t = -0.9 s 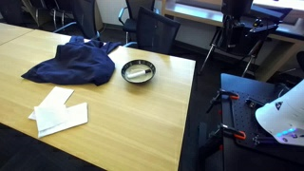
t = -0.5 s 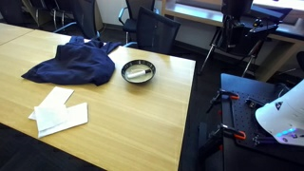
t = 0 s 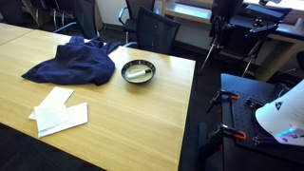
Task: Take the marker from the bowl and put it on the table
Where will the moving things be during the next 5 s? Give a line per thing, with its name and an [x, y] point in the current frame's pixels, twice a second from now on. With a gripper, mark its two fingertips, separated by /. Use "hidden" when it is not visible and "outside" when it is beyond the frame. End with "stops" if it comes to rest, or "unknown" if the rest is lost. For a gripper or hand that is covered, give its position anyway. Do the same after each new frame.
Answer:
white marker with black cap: [139, 74] [139, 74] [139, 74] [139, 74] [139, 74] [141, 73] [145, 75] [140, 94] [135, 113] [131, 114] [128, 114]
gripper: [210, 37]/[216, 51] [170, 47]/[179, 60] [147, 61]/[155, 71] [140, 68]/[146, 75] [140, 72]/[142, 74] [142, 73]/[143, 74] [149, 74]/[150, 76] [148, 104]/[147, 107] [138, 112]/[135, 115] [134, 112]/[127, 115] [150, 96]/[136, 107]

